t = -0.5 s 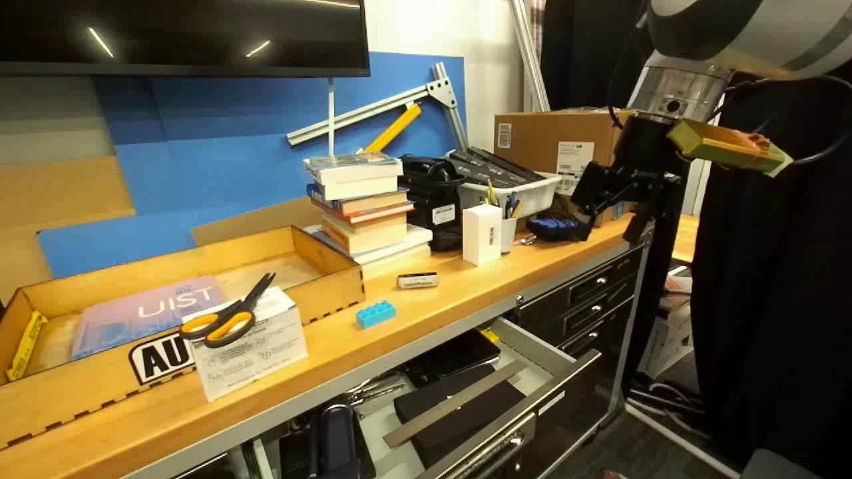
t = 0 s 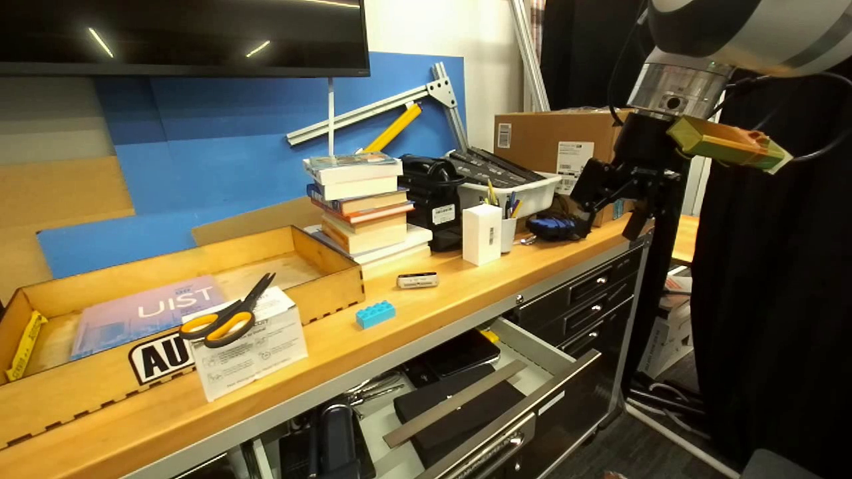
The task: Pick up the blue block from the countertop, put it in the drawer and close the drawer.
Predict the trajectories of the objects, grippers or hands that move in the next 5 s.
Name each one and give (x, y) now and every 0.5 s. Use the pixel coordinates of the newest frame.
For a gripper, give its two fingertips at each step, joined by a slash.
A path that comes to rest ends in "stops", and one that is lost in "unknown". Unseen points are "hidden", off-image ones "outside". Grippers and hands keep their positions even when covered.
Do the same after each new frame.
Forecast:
blue toy block: (375, 314) (375, 314) (375, 314) (375, 314) (375, 314) (375, 314) (375, 314) (375, 314) (380, 312) (393, 310) (427, 313)
gripper: (628, 238)/(582, 237) (628, 238)/(582, 237) (628, 238)/(582, 237) (625, 238)/(580, 238) (558, 210)/(516, 223) (469, 241)/(432, 265) (415, 279)/(377, 307) (384, 292)/(347, 326) (390, 286)/(355, 315) (403, 295)/(374, 318) (436, 299)/(408, 320)

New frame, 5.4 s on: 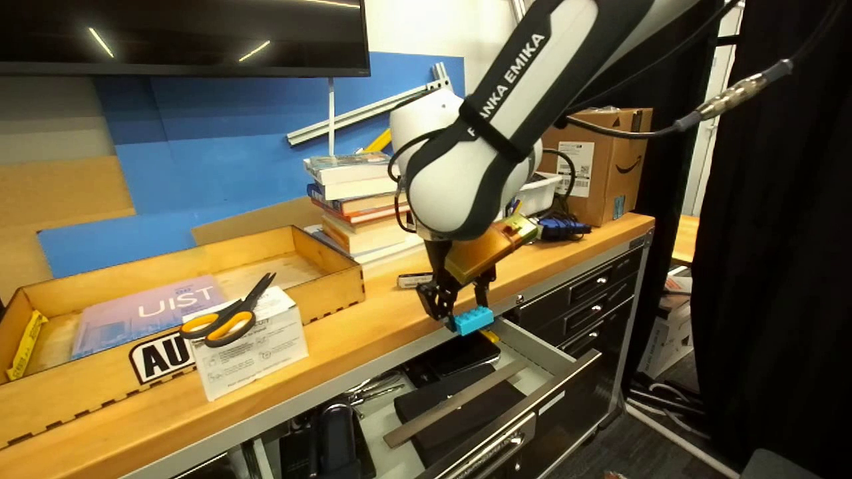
blue toy block: (474, 319) (488, 371) (482, 398) (482, 398) (482, 398) (478, 394) (461, 378) hidden hidden hidden hidden
black metal drawer with grey interior: (426, 416) (426, 416) (426, 416) (426, 416) (426, 416) (422, 416) (402, 415) (391, 413) (380, 410) stops
gripper: (480, 306)/(453, 327) (496, 355)/(467, 378) (507, 357)/(469, 388) (570, 356)/(530, 387) (612, 395)/(575, 432) (564, 413)/(527, 452) (512, 396)/(472, 430) (452, 380)/(411, 408) (438, 372)/(397, 398) (492, 358)/(448, 386) (513, 321)/(464, 346)

